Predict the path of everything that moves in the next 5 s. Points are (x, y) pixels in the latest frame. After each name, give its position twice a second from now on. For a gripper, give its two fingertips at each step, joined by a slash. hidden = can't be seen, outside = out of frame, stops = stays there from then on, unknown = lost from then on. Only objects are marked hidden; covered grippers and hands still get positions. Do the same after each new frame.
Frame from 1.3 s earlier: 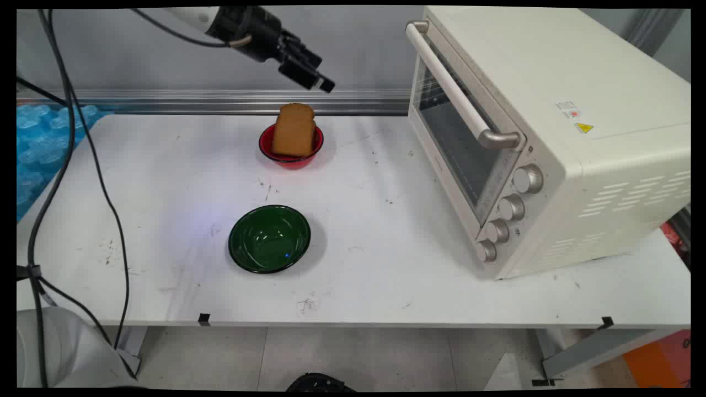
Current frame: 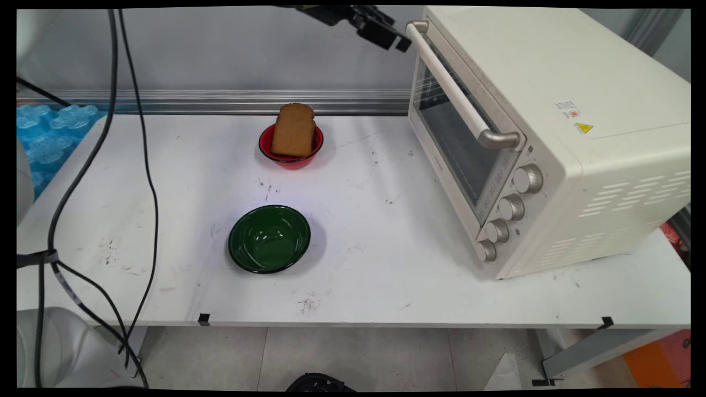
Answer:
toaster oven glass door: (458, 124) (458, 124) (458, 124) (458, 124) (457, 124) (450, 126) (442, 129) (437, 132) (435, 135) (435, 136) (429, 138)
black robot gripper: (407, 46)/(393, 23) (426, 44)/(415, 28) (440, 49)/(427, 35) (451, 57)/(437, 45) (454, 68)/(441, 60) (447, 80)/(435, 73) (433, 90)/(423, 84) (423, 99)/(415, 93) (420, 111)/(411, 104) (418, 119)/(410, 113) (411, 123)/(403, 117)

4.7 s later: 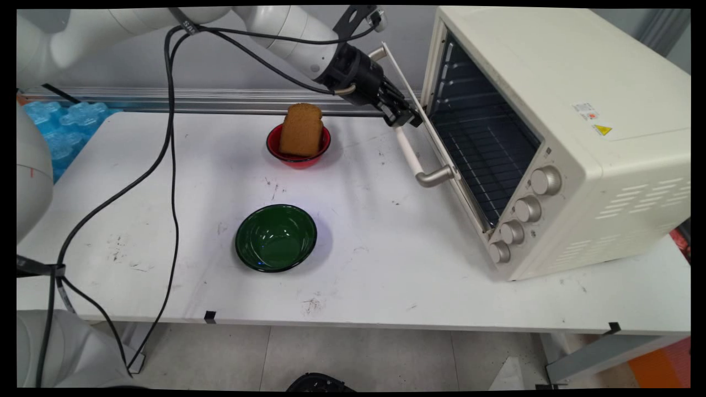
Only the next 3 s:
toaster oven glass door: (435, 137) (426, 139) (419, 141) (413, 146) (408, 152) (401, 160) (397, 165)
black robot gripper: (418, 121)/(409, 115) (408, 124)/(400, 117) (397, 129)/(389, 122) (387, 137)/(380, 130) (375, 147)/(368, 139) (360, 159)/(354, 150) (351, 167)/(345, 157)

